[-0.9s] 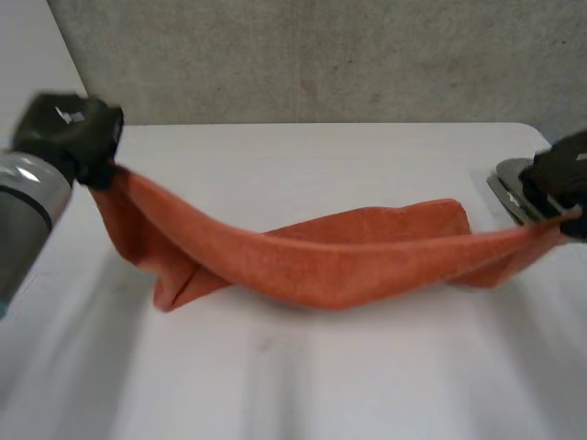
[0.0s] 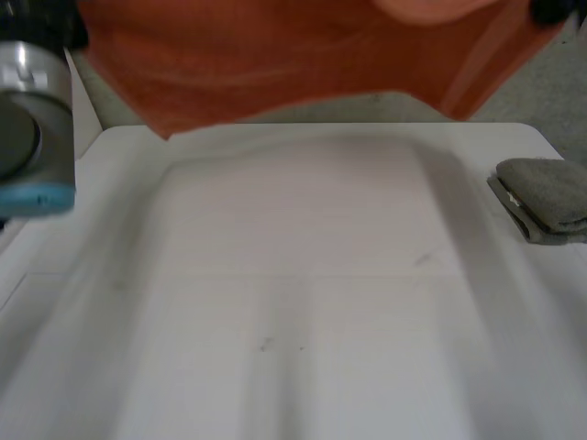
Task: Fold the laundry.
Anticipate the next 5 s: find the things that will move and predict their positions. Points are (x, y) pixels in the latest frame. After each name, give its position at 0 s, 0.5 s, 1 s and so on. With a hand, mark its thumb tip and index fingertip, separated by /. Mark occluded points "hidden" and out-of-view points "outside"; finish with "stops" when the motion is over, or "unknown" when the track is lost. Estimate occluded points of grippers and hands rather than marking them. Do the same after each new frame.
orange towel: (303, 50) (316, 233) (328, 263) (329, 236) (330, 230) (330, 231) (396, 246) (374, 250) (326, 250) (339, 249) (324, 252)
left robot hand: (83, 43)/(81, 23) (122, 267)/(133, 246) (123, 264)/(138, 238) (156, 201)/(164, 165) (155, 180)/(163, 113) (159, 230)/(166, 152) (158, 240)/(165, 159) (157, 237)/(164, 154) (156, 234)/(164, 150) (214, 236)/(234, 155) (225, 230)/(244, 148)
right robot hand: (539, 14)/(541, 2) (509, 296)/(494, 280) (528, 272)/(510, 251) (490, 203)/(475, 172) (501, 178)/(485, 116) (495, 251)/(485, 220) outside outside (302, 250)/(257, 188) (421, 258)/(404, 213) (379, 261)/(358, 211)

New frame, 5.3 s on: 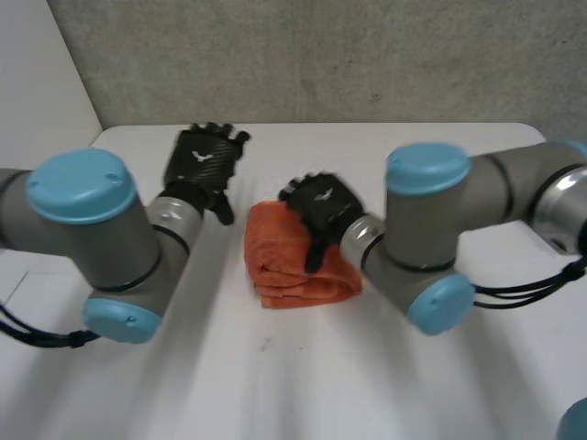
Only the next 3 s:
orange towel: (299, 255) (301, 254) (301, 254) (371, 226) (442, 198) (510, 176) (571, 173)
left robot hand: (227, 220)/(244, 136) (260, 285)/(265, 219) (292, 181)/(331, 84) (291, 197)/(329, 104) (290, 213)/(327, 123) (289, 228)/(326, 141) (291, 239)/(326, 154)
right robot hand: (312, 269)/(283, 195) (331, 291)/(315, 229) (323, 296)/(294, 221) (392, 256)/(367, 195) (462, 216)/(441, 170) (517, 183)/(499, 149) outside

